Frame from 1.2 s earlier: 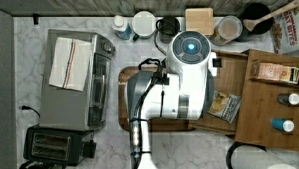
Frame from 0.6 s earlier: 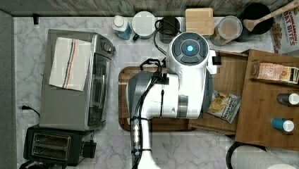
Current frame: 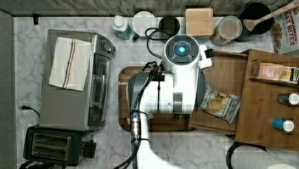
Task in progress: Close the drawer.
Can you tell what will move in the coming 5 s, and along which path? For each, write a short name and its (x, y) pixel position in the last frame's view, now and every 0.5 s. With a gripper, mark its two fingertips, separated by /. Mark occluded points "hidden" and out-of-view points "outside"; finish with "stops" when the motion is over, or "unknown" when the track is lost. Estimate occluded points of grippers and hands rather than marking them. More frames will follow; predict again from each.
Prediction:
wooden drawer with black handle: (219, 91) (219, 91) (219, 91) (219, 91) (223, 91) (227, 92) (231, 92) (248, 95) (257, 97) stops
bag of potato chips: (220, 103) (220, 103) (220, 103) (220, 103) (223, 104) (227, 104) (231, 105) hidden hidden hidden hidden
gripper: (179, 76)/(175, 74) (178, 75)/(174, 74) (176, 87)/(172, 87) (171, 83)/(167, 82) (171, 84)/(168, 84) (177, 83)/(173, 82) (191, 85)/(188, 85) (211, 89)/(208, 89) (225, 90)/(221, 90) stops

